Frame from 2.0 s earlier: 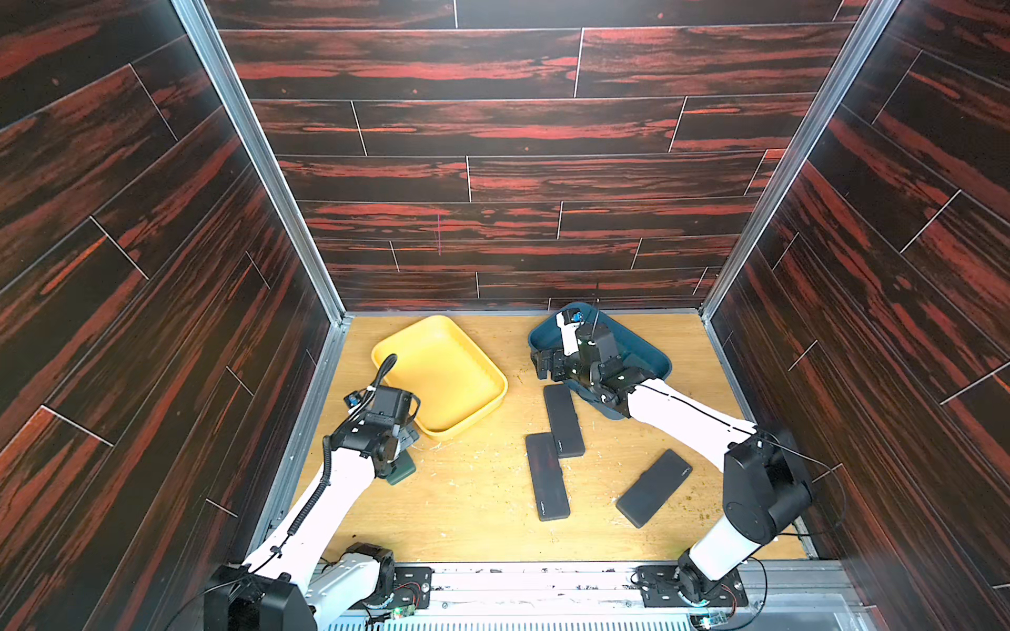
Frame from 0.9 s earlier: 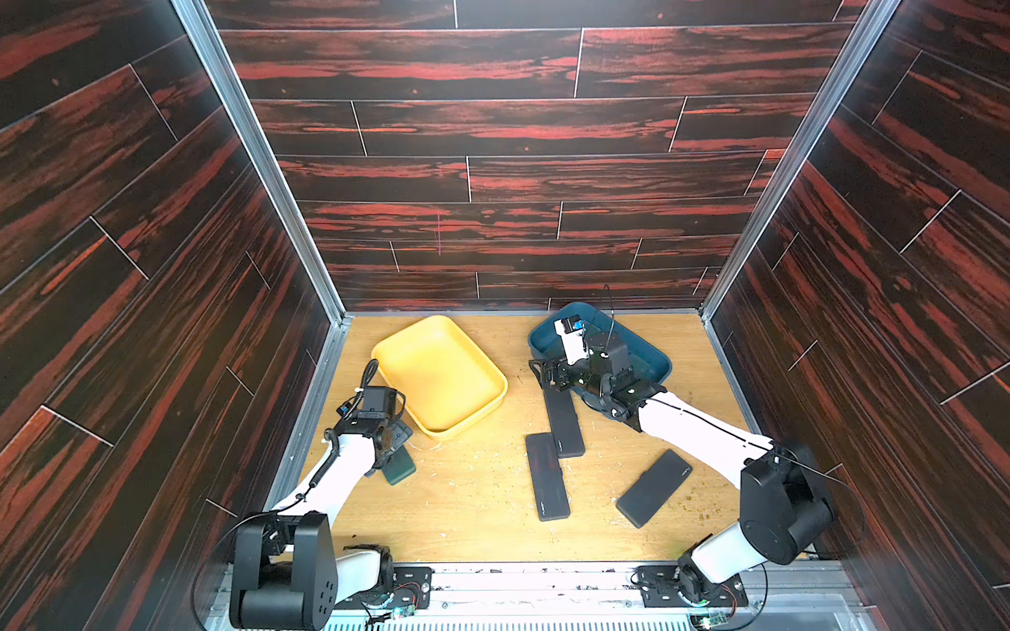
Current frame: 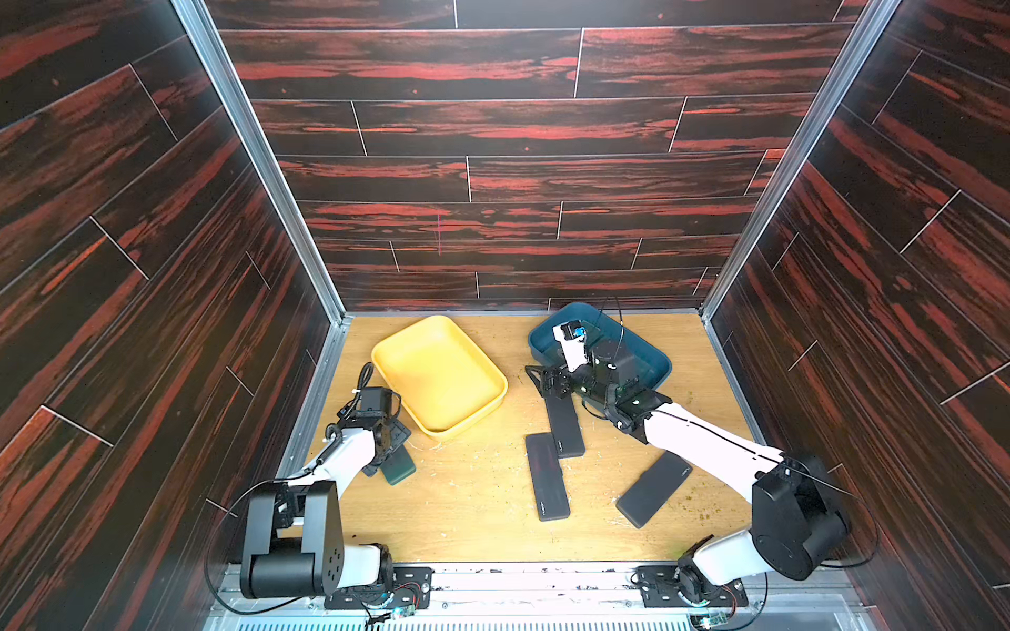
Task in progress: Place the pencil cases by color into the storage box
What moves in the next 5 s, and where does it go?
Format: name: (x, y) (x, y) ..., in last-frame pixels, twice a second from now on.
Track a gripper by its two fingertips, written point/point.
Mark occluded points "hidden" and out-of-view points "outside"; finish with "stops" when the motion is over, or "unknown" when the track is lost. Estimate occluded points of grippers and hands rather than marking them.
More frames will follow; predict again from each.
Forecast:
green pencil case: (387, 454) (384, 451) (381, 449) (377, 427) (412, 381) (479, 362) (527, 358) (558, 356) (570, 354) (574, 349) (575, 344)
robot's left gripper: (372, 462)/(396, 436) (374, 462)/(398, 437) (372, 459)/(393, 438) (359, 436)/(382, 414) (398, 387)/(422, 373) (469, 368)/(493, 367) (524, 361)/(545, 367) (552, 356)/(570, 364) (565, 357)/(580, 366) (570, 351)/(583, 362) (570, 346)/(584, 357)
robot's right gripper: (526, 368)/(556, 352) (525, 371)/(555, 355) (526, 371)/(555, 355) (524, 368)/(553, 353) (532, 360)/(557, 350) (548, 354)/(566, 348) (562, 352)/(567, 340) (567, 352)/(566, 334) (569, 346)/(566, 327) (574, 338)/(567, 324) (571, 333)/(569, 321)

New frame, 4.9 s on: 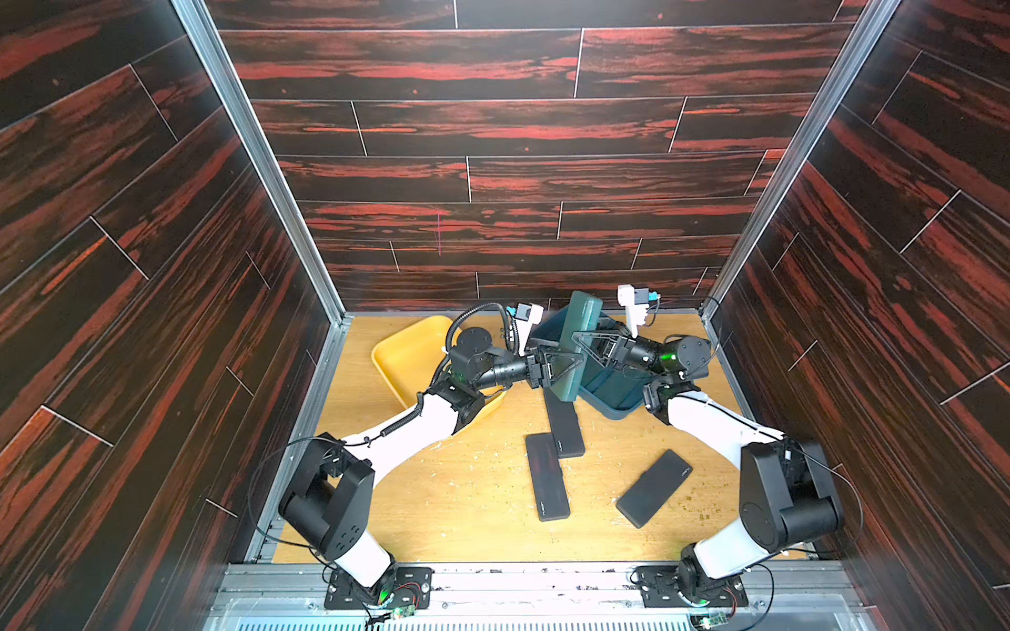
green pencil case: (576, 345) (578, 337) (587, 328) (615, 333) (628, 358) (631, 372) (633, 379) stops
robot's left gripper: (571, 348)/(583, 358) (557, 334)/(573, 346) (529, 342)/(551, 354) (491, 364)/(522, 370) (491, 394)/(524, 403) (493, 402)/(526, 413) (489, 402)/(523, 413) (490, 402)/(523, 412) (475, 392)/(512, 398) (447, 370)/(483, 366) (456, 383)/(487, 377)
robot's right gripper: (572, 335)/(568, 323) (567, 325)/(572, 317) (578, 311)/(596, 313) (608, 315)/(633, 325) (625, 332)/(648, 345) (627, 353)/(650, 367) (628, 358)/(650, 373) (627, 366)/(649, 381) (626, 368)/(652, 384) (628, 363)/(658, 380) (606, 351)/(637, 365)

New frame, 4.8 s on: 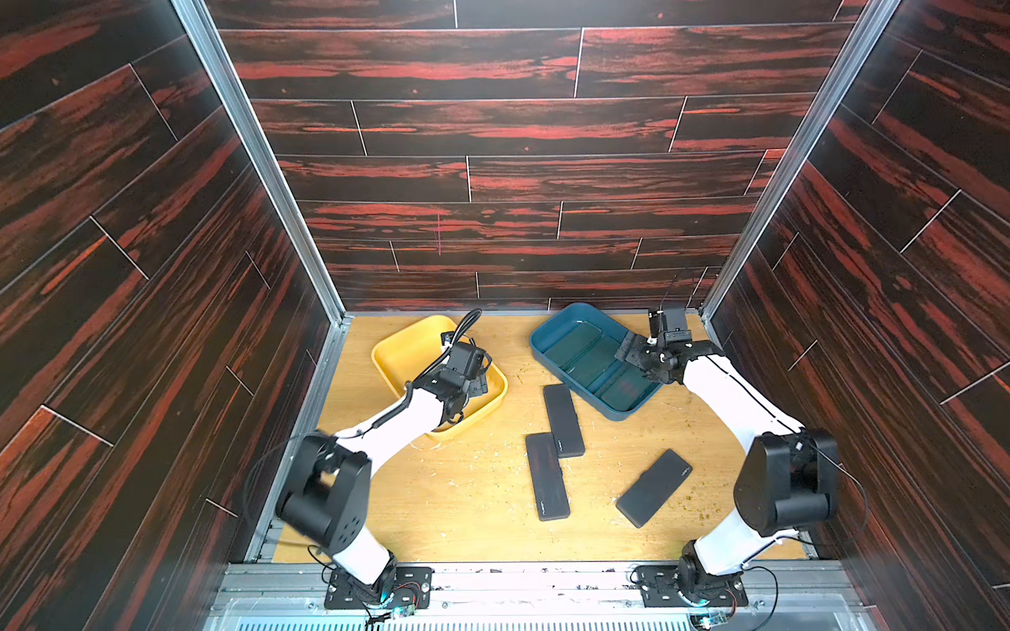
black pencil case: (548, 475) (548, 475) (548, 475) (548, 475) (548, 475) (548, 475) (548, 475) (547, 470) (545, 459) (555, 440) (578, 424)
robot's left gripper: (445, 380)/(477, 374) (482, 384)/(510, 377) (517, 361)/(540, 351) (527, 353)/(552, 347) (464, 373)/(496, 368) (428, 410)/(462, 403) (423, 411)/(457, 402) (423, 410)/(457, 401) (432, 396)/(466, 390) (443, 393)/(475, 393) (460, 407)/(490, 410)
robot's right gripper: (620, 349)/(652, 365) (599, 350)/(631, 363) (602, 356)/(635, 368) (590, 379)/(624, 384) (553, 435)/(588, 429) (539, 484)/(574, 474) (537, 498)/(571, 489) (533, 494)/(561, 487) (531, 490)/(557, 484) (540, 456)/(566, 454) (566, 435)/(592, 436)

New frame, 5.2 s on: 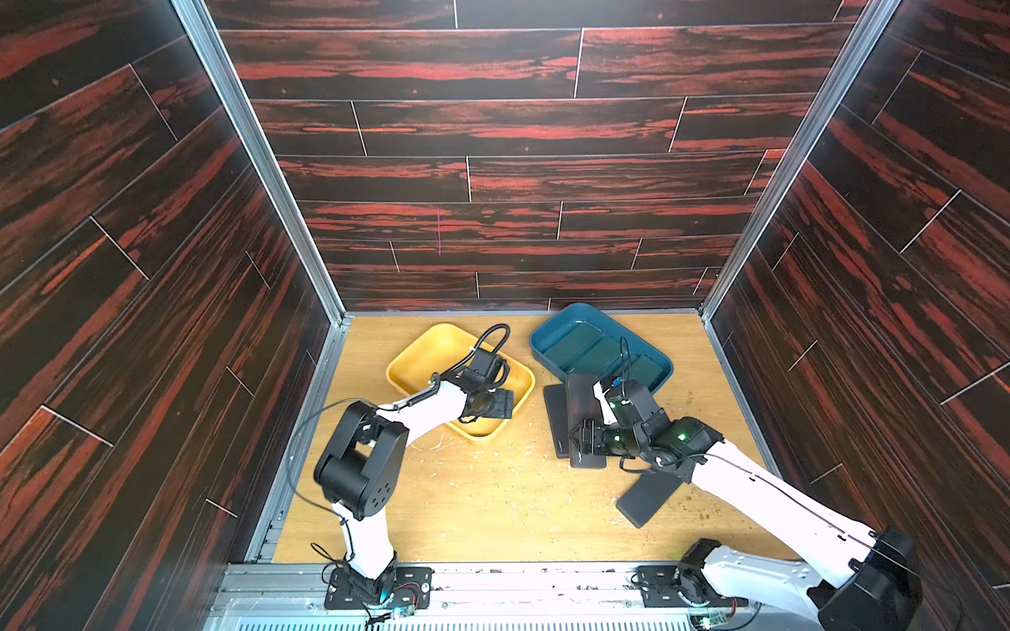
black pencil case: (585, 421) (590, 420) (570, 398) (528, 376) (505, 373) (498, 383) (498, 394) stops
robot's left gripper: (482, 407)/(511, 408) (517, 388)/(545, 387) (448, 368)/(479, 360) (408, 400)/(438, 383) (398, 405)/(428, 387) (397, 404)/(428, 386) (400, 403)/(431, 385) (403, 402)/(433, 385) (403, 401)/(434, 384) (397, 391)/(430, 374) (384, 376)/(420, 358)
robot's right gripper: (570, 435)/(596, 436) (575, 433)/(601, 435) (556, 414)/(582, 415) (511, 385)/(535, 390) (488, 378)/(512, 386) (479, 385)/(502, 394) (483, 397)/(505, 408) (484, 400)/(505, 412) (485, 403)/(507, 416) (481, 399)/(508, 414) (477, 382)/(506, 398)

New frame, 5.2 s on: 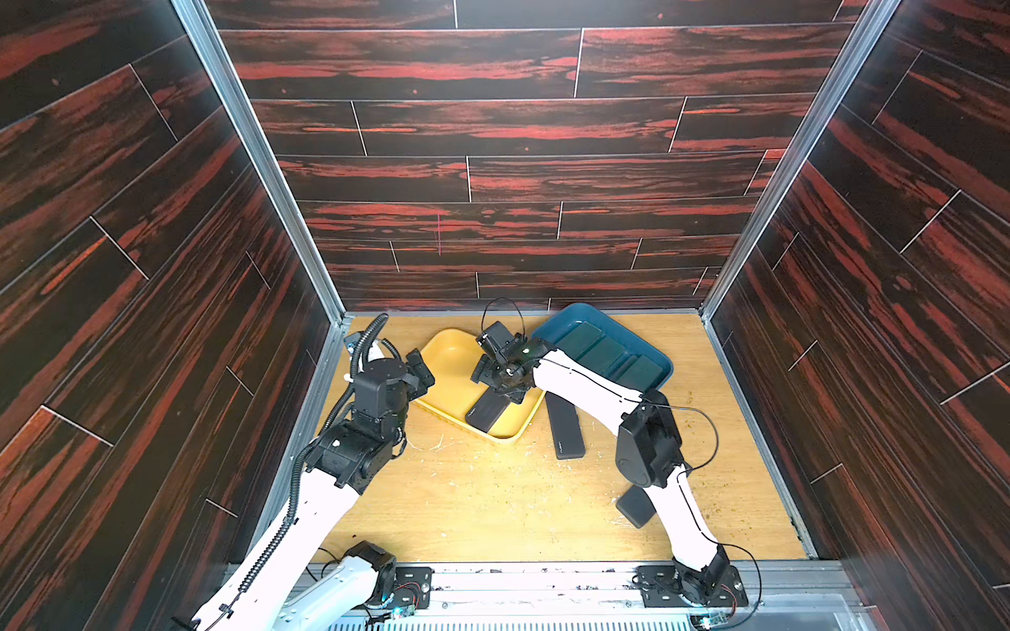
robot's left gripper: (381, 370)/(418, 353) (399, 370)/(435, 356) (452, 388)/(488, 382) (503, 403)/(539, 401) (543, 413)/(577, 411) (550, 425)/(583, 423) (552, 432)/(584, 430) (553, 433)/(584, 431) (551, 435)/(582, 432) (551, 433)/(577, 431) (547, 435)/(574, 434)
robot's right gripper: (479, 377)/(508, 392) (529, 354)/(561, 368) (602, 367)/(633, 384) (633, 382)/(664, 402) (641, 391)/(672, 410) (656, 388)/(690, 406) (656, 382)/(691, 397) (650, 383)/(685, 396) (646, 385)/(680, 397) stops

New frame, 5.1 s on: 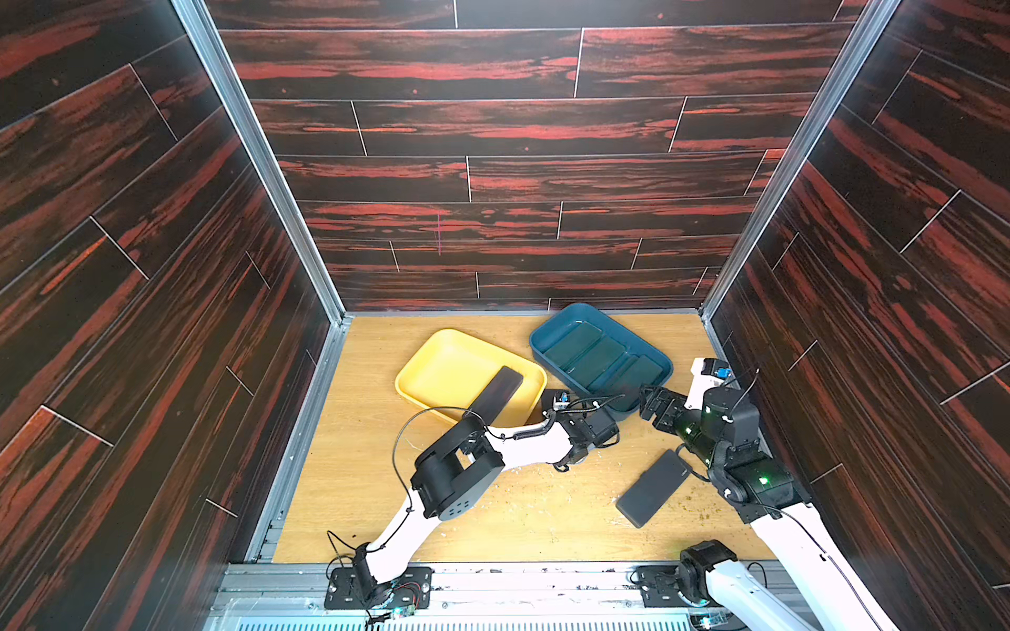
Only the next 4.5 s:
black pencil case: (560, 424) (567, 437) (572, 435) (545, 411) (484, 377) (473, 372) (470, 377) (472, 386) stops
robot's left gripper: (543, 438)/(570, 437) (544, 451)/(573, 455) (552, 447)/(582, 452) (523, 415)/(555, 419) (460, 380)/(490, 377) (455, 382)/(482, 391) (444, 382)/(469, 393) (450, 386)/(473, 399) stops
robot's right gripper: (640, 386)/(674, 398) (643, 383)/(677, 395) (649, 378)/(683, 390) (650, 374)/(684, 386) (594, 382)/(628, 383) (556, 403)/(588, 393) (550, 408)/(581, 398) (548, 407)/(579, 397) (545, 412)/(577, 405) (545, 413)/(577, 407)

